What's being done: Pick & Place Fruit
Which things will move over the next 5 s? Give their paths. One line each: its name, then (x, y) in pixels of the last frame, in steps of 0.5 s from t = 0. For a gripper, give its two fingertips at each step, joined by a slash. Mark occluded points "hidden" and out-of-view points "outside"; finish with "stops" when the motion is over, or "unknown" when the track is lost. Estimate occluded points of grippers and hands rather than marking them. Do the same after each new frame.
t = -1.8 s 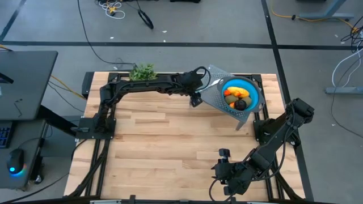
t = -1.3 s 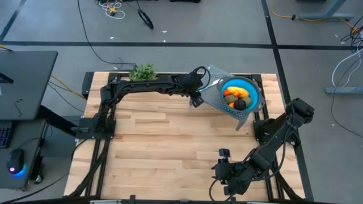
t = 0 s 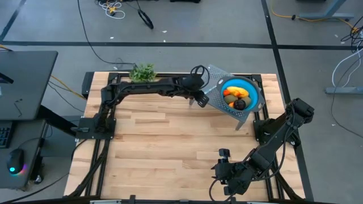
knife with blue patterned handle: (209, 90) (210, 86) (212, 82) (212, 83) (211, 84) (207, 87) stops
robot's left gripper: (203, 94)/(204, 95) (203, 90)/(204, 91) (203, 89)/(205, 90) (203, 91)/(206, 92) (201, 91)/(202, 94) (196, 87)/(197, 90) (174, 73)/(176, 77) (178, 96)/(179, 100) (184, 105)/(184, 109) (189, 103)/(189, 106) (191, 105)/(190, 109)
robot's right gripper: (212, 177)/(212, 169) (212, 177)/(212, 169) (213, 179)/(212, 171) (213, 179)/(212, 171) (213, 179)/(212, 171) (210, 178)/(210, 170) (207, 176)/(207, 168) (201, 174)/(200, 166) (204, 180)/(204, 172) stops

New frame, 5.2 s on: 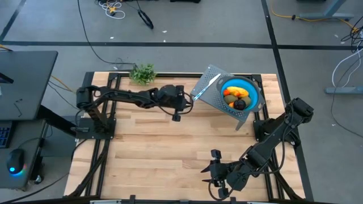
robot's left gripper: (192, 105)/(191, 106) (192, 103)/(192, 103) (192, 101)/(192, 101) (194, 104)/(194, 104) (195, 102)/(195, 102) (197, 100)/(197, 100) (197, 100)/(197, 100) (194, 94)/(194, 94) (197, 95)/(197, 96) (198, 98)/(198, 99) (199, 99)/(199, 99)

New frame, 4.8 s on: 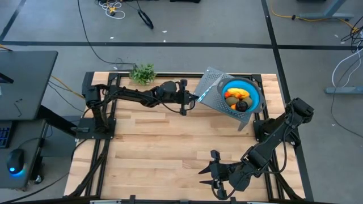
knife with blue patterned handle: (211, 88) (211, 89) (210, 89) (210, 89) (210, 89) (210, 89) (208, 90) (206, 92) (204, 93) stops
robot's left gripper: (199, 98)/(199, 98) (199, 101)/(199, 101) (200, 103)/(200, 103) (199, 101)/(198, 101) (200, 104)/(200, 104) (200, 104)/(200, 104) (201, 104)/(201, 105) (200, 102)/(200, 103) (194, 101)/(194, 102) (190, 89)/(195, 96) (194, 90)/(200, 97)
robot's right gripper: (200, 182)/(199, 174) (200, 182)/(199, 173) (200, 182)/(199, 173) (200, 183)/(199, 174) (200, 183)/(199, 174) (200, 183)/(199, 174) (200, 183)/(199, 174) (200, 183)/(199, 174) (200, 183)/(199, 174) (209, 186)/(208, 178) (213, 186)/(212, 178)

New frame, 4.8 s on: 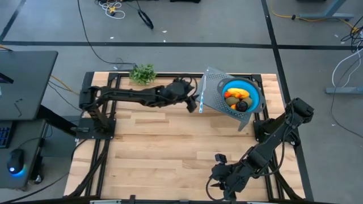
knife with blue patterned handle: (203, 93) (203, 93) (203, 94) (198, 103) (188, 123) (184, 132) (183, 136) stops
robot's left gripper: (193, 88)/(198, 96) (196, 89)/(201, 95) (198, 90)/(204, 95) (198, 94)/(204, 100) (197, 94)/(202, 99) (191, 93)/(195, 99) (171, 122)/(174, 127) (176, 129)/(179, 134) (177, 136)/(180, 142) stops
robot's right gripper: (212, 186)/(210, 178) (217, 189)/(215, 181) (220, 190)/(219, 182) (221, 189)/(219, 181) (221, 189)/(219, 181) (222, 190)/(220, 182) (221, 190)/(220, 182) (220, 188)/(219, 180) stops

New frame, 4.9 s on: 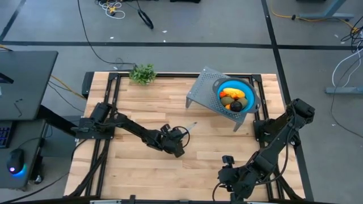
knife with blue patterned handle: (183, 135) (182, 135) (182, 131) (192, 113) (199, 92) (204, 84) (208, 81) (210, 80) (208, 82) stops
robot's left gripper: (178, 135)/(181, 140) (179, 137)/(180, 138) (178, 133)/(178, 134) (180, 122)/(180, 123) (192, 97)/(193, 98) (202, 85)/(203, 86) (205, 83)/(206, 83) (207, 87)/(208, 87) stops
robot's right gripper: (220, 186)/(218, 179) (220, 186)/(218, 179) (220, 187)/(219, 179) (219, 187)/(218, 179) (222, 203)/(218, 195) outside/(222, 198) (228, 200)/(224, 192) stops

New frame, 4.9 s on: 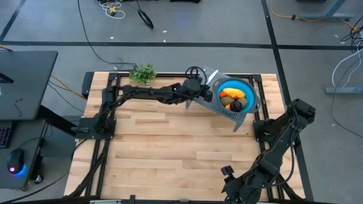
robot's left gripper: (207, 86)/(209, 87) (199, 84)/(202, 87) (184, 114)/(185, 117) (164, 127)/(164, 128) (158, 127)/(158, 127) (157, 131)/(157, 132) (159, 121)/(159, 121) (153, 121)/(153, 121) (153, 123)/(153, 123) (150, 124)/(150, 124) (147, 122)/(147, 122)
robot's right gripper: (227, 201)/(223, 193) (223, 198)/(220, 190) (203, 169)/(204, 162) (210, 151)/(211, 148) (226, 149)/(226, 149) (223, 164)/(223, 164) (211, 141)/(211, 141) (227, 149)/(227, 149) (228, 155)/(228, 155) (229, 156)/(229, 156) (231, 152)/(231, 152)

